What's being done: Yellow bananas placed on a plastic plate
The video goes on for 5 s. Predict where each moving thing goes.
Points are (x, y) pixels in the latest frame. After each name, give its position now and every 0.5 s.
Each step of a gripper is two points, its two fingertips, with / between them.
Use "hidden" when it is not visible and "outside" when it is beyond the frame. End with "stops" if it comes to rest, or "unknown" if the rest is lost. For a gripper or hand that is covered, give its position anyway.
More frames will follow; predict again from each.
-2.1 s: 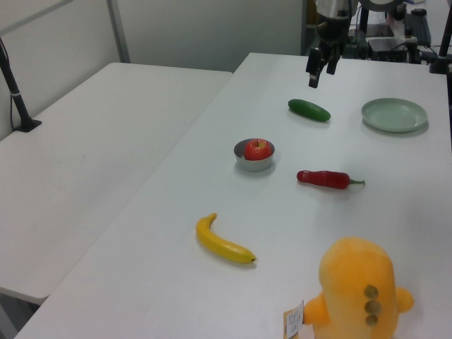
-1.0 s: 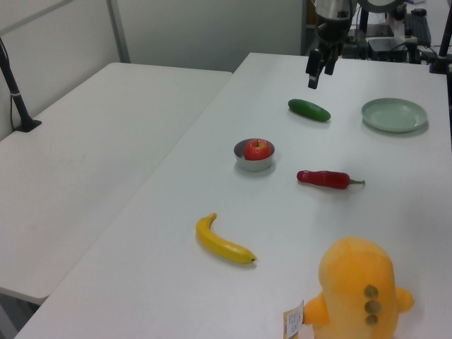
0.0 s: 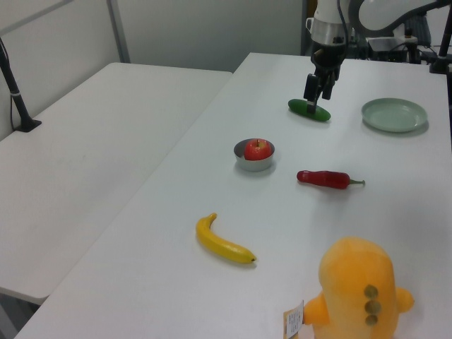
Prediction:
yellow banana: (222, 244) (222, 244) (222, 244) (222, 244) (222, 244) (222, 244) (222, 244) (222, 244) (221, 243) (219, 215) (231, 158)
gripper: (325, 100)/(311, 113) (320, 97)/(305, 109) (315, 99)/(297, 110) (288, 123)/(263, 129) (266, 166)/(235, 169) (242, 204)/(209, 205) (228, 228)/(196, 231) (232, 236)/(200, 242) (223, 247)/(209, 252) (213, 227)/(204, 229) (225, 157)/(217, 159)

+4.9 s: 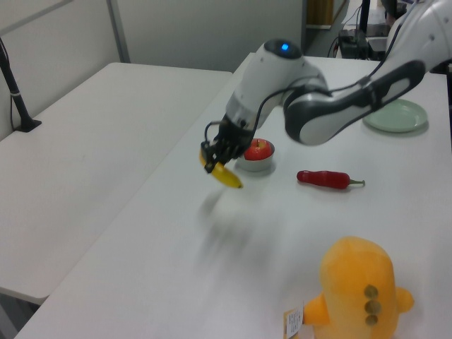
yellow banana: (218, 168) (266, 133) (330, 110) (392, 86) (406, 82) (399, 111) (398, 118) stops
gripper: (216, 170)/(208, 172) (261, 134)/(254, 137) (330, 111)/(325, 115) (394, 87)/(391, 91) (411, 84)/(410, 87) (402, 89)/(399, 96) (395, 81)/(390, 93) (362, 67)/(346, 77) (335, 63)/(316, 71) (329, 71)/(312, 81) (321, 86)/(307, 98)

